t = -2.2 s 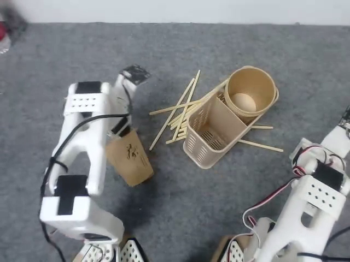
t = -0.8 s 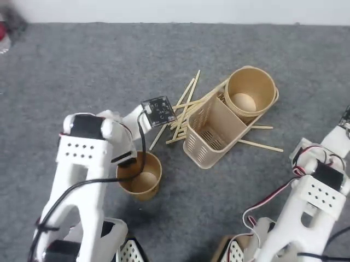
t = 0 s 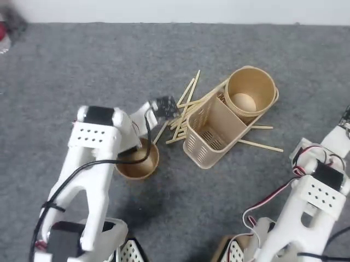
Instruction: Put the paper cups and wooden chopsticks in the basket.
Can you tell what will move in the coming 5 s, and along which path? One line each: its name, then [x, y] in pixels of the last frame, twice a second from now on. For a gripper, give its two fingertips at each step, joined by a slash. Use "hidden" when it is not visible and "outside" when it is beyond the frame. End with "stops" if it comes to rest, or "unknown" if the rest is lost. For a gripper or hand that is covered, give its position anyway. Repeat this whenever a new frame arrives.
brown paper cup: [137, 160] [186, 115] [234, 71] [245, 72] [246, 84] [243, 88] [224, 92] [177, 94] [124, 92] [106, 89] [102, 87]
stack of paper cups: [249, 95] [249, 95] [249, 95] [248, 95] [246, 94] [243, 93] [223, 96] [177, 97] [126, 94] [108, 92] [103, 91]
beige plastic basket: [227, 121] [227, 121] [227, 121] [227, 121] [226, 121] [224, 119] [207, 120] [161, 119] [111, 116] [94, 116] [91, 118]
wooden chopstick: [192, 103] [192, 103] [192, 103] [192, 103] [192, 103] [191, 102] [187, 101] [184, 100] stops
left gripper: [129, 155]/[125, 150] [171, 104]/[165, 100] [213, 54]/[205, 50] [225, 58]/[217, 55] [229, 76]/[221, 74] [229, 86]/[222, 84] [212, 92]/[204, 90] [165, 96]/[158, 93] [114, 96]/[107, 92] [99, 90]/[92, 88] [97, 85]/[89, 83]

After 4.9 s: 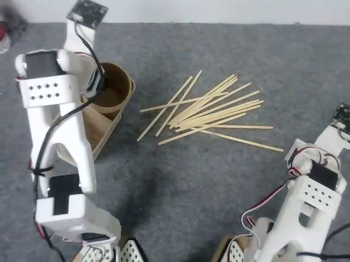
brown paper cup: [108, 90] [77, 78] [76, 78] [75, 77] [80, 75] [89, 68] [98, 61] stops
stack of paper cups: [109, 93] [80, 85] [80, 85] [79, 84] [84, 81] [92, 74] [100, 67] stops
beige plastic basket: [95, 118] [77, 114] [77, 114] [76, 114] [80, 111] [89, 105] [98, 98] stops
left gripper: [103, 87]/[96, 85] [76, 77]/[63, 74] [30, 68]/[14, 68] [4, 126]/[0, 123] [36, 112]/[30, 112] [41, 104]/[35, 103] [46, 96]/[40, 94] [11, 76]/[3, 76] [42, 93]/[30, 90] [37, 141]/[28, 142] [33, 181]/[27, 185]
right gripper: [301, 154]/[307, 157] [301, 154]/[307, 157] [301, 154]/[307, 157] [297, 154]/[304, 157] [295, 153]/[302, 156] [295, 153]/[302, 156] [295, 153]/[302, 156] [269, 143]/[279, 144] [241, 115]/[249, 108] [213, 112]/[218, 101] [190, 109]/[192, 96]

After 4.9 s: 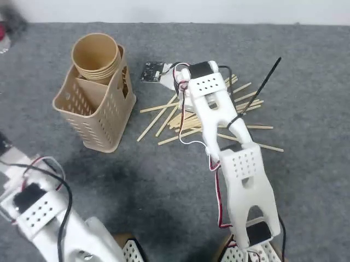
wooden chopstick: [184, 102] [185, 102] [186, 84] [159, 60] [105, 70] [79, 81] [58, 90] [57, 88] [60, 80] [64, 85] [62, 86]
left gripper: [33, 179]/[26, 183] [36, 184]/[29, 187] [38, 182]/[32, 186] [38, 182]/[32, 186] [38, 182]/[32, 186] [39, 182]/[32, 186] [40, 181]/[34, 185] [44, 179]/[37, 183] stops
right gripper: [191, 110]/[193, 96] [188, 106]/[189, 99] [191, 88]/[192, 84] [158, 61]/[162, 57] [92, 63]/[97, 58] [60, 72]/[64, 68] [34, 80]/[38, 75] [37, 80]/[40, 75] [62, 86]/[66, 80] [77, 85]/[86, 68] [167, 44]/[178, 33]

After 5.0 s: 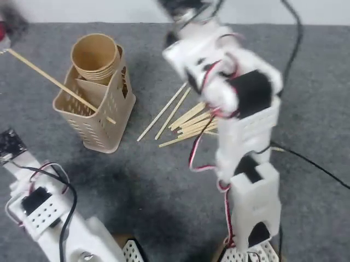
brown paper cup: [97, 61] [97, 61] [97, 61] [96, 61] [97, 61] [98, 61] [175, 154] [177, 160] stops
stack of paper cups: [100, 68] [100, 68] [100, 68] [99, 67] [100, 68] [98, 66] [167, 151] [168, 154] stops
beige plastic basket: [97, 99] [97, 99] [97, 99] [96, 98] [97, 99] [85, 102] [118, 140] stops
wooden chopstick: [62, 86] [62, 86] [62, 86] [61, 86] [57, 87] [51, 83] [127, 176] [147, 171] stops
left gripper: [44, 179]/[37, 183] [33, 126]/[22, 136] [21, 73]/[6, 89] [33, 64]/[20, 71] [32, 63]/[25, 69] [29, 48]/[21, 55] [27, 41]/[19, 46] [39, 63]/[31, 67] [58, 97]/[50, 100] [77, 131]/[69, 134] [78, 134]/[71, 137]
right gripper: [167, 44]/[178, 33] [212, 35]/[222, 25] [257, 26]/[267, 17] [267, 23]/[278, 12] [252, 33]/[261, 24] [249, 57]/[260, 50] [246, 71]/[257, 64] [242, 76]/[253, 70] [229, 130]/[236, 116] [215, 183]/[220, 163] [211, 183]/[213, 165]

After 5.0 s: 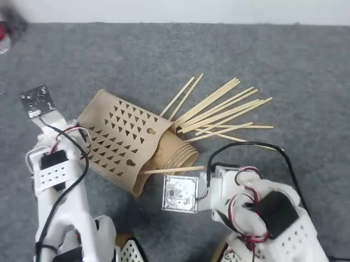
brown paper cup: [177, 159] [177, 159] [177, 159] [177, 159] [179, 159] [186, 153] [185, 153] [183, 156] stops
stack of paper cups: [168, 154] [168, 154] [168, 154] [168, 154] [171, 153] [177, 149] [177, 150] [175, 152] stops
wooden chopstick: [147, 172] [147, 172] [147, 173] [147, 174] [184, 172] [252, 158] [261, 155] [254, 155] [237, 153] [231, 151] [231, 151]
left gripper: [78, 134]/[71, 137] [78, 135]/[71, 138] [78, 135]/[71, 138] [78, 135]/[71, 138] [79, 136]/[71, 139] [79, 136]/[71, 139] [79, 136]/[71, 139] [79, 135]/[71, 139] [66, 127]/[52, 132] [54, 123]/[35, 128] [60, 116]/[38, 121]
right gripper: [211, 183]/[213, 165] [205, 175]/[207, 155] [192, 174]/[194, 163] [192, 172]/[193, 166] [206, 175]/[207, 170] [252, 158]/[255, 154] [258, 155]/[262, 151] [252, 156]/[256, 152] [224, 166]/[236, 153] [204, 171]/[218, 153] [195, 163]/[206, 148]

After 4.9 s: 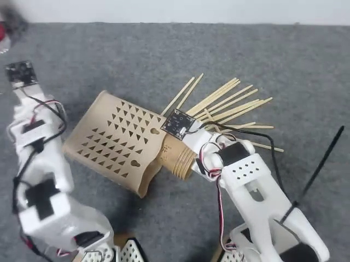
brown paper cup: [183, 157] [179, 157] [168, 143] [154, 127] [130, 121] [129, 121] [116, 110] [62, 83] [72, 86] [75, 88] [74, 88]
stack of paper cups: [174, 153] [172, 154] [160, 140] [146, 125] [125, 123] [124, 123] [114, 114] [68, 90] [76, 93] stops
beige plastic basket: [122, 142] [122, 144] [114, 137] [102, 132] [104, 137] [107, 141] [97, 135] [67, 122] [72, 124] stops
left gripper: [55, 117]/[34, 122] [79, 113]/[56, 115] [78, 112]/[56, 111] [68, 112]/[48, 109] [85, 108]/[66, 103] [71, 100]/[51, 98] [16, 123]/[1, 127] [7, 147]/[0, 153] [14, 145]/[1, 152] [16, 134]/[2, 141] [19, 128]/[3, 135]
right gripper: [197, 165]/[209, 148] [188, 157]/[195, 144] [174, 136]/[178, 127] [157, 117]/[159, 110] [130, 112]/[134, 106] [129, 111]/[132, 104] [116, 104]/[121, 96] [83, 98]/[94, 76] [159, 76]/[171, 59] [216, 97]/[230, 85] [226, 118]/[238, 107]

